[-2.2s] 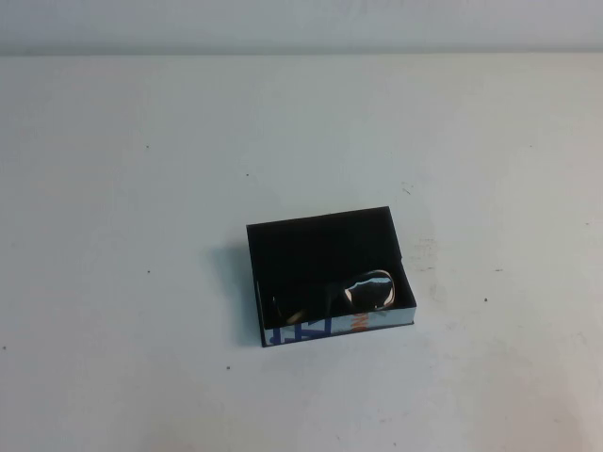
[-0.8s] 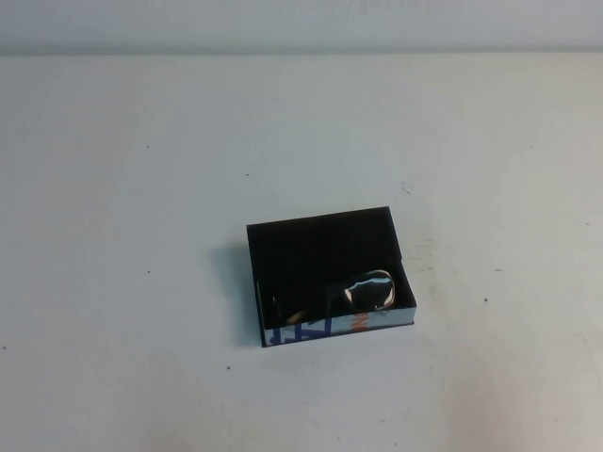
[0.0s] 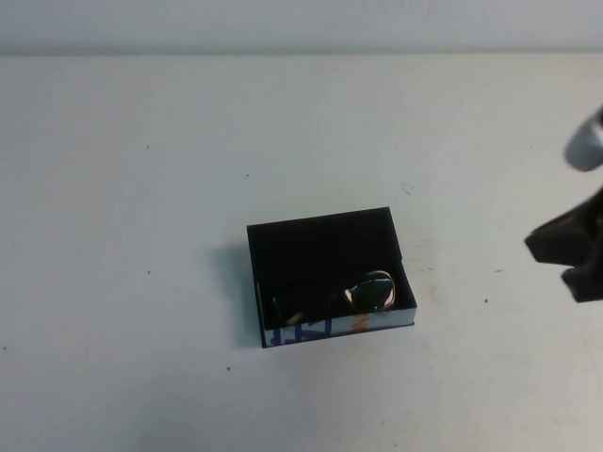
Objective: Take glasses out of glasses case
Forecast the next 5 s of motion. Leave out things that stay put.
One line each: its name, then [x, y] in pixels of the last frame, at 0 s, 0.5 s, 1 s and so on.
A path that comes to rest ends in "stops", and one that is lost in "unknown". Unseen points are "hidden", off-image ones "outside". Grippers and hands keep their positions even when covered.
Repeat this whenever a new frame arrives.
black-framed glasses: [334, 298] [335, 304] [335, 310] stops

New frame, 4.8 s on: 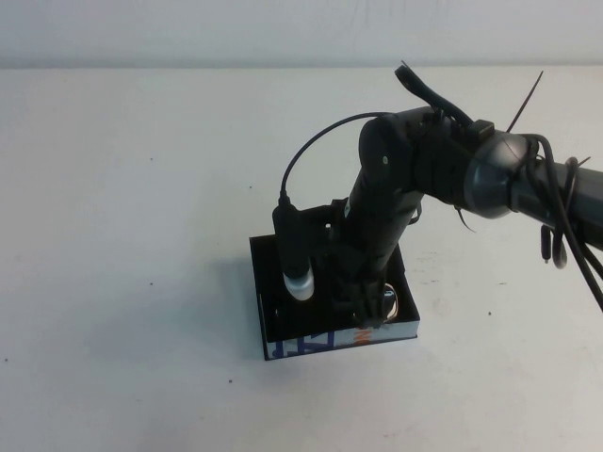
black-framed glasses: [335, 310] [335, 307] [334, 295] [350, 262] [455, 242] [523, 303] [521, 312] [517, 306] [523, 307] stops

